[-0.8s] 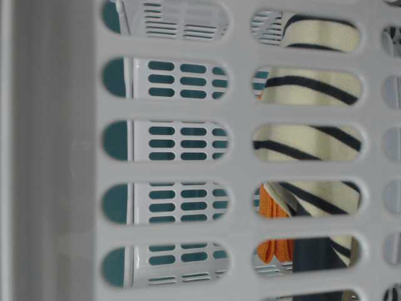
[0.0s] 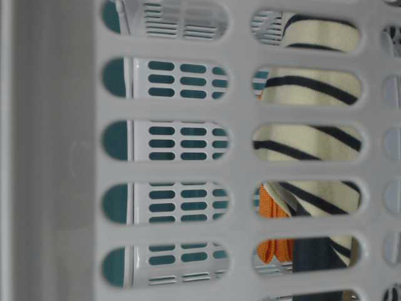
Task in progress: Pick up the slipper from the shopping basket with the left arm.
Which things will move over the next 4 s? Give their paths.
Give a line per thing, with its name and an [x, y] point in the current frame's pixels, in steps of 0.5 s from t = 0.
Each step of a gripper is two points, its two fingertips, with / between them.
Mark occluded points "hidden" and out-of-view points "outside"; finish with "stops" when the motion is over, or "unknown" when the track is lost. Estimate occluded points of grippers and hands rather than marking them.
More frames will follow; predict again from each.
cream slipper with dark stripes: [312, 154] [312, 154] [312, 154] [302, 153] [292, 152] [105, 142] hidden hidden hidden
black robot gripper: outside [134, 155]/[134, 165] [211, 136]/[212, 150] [245, 135]/[245, 149] [279, 134]/[279, 148] [88, 129]/[88, 142] outside outside outside

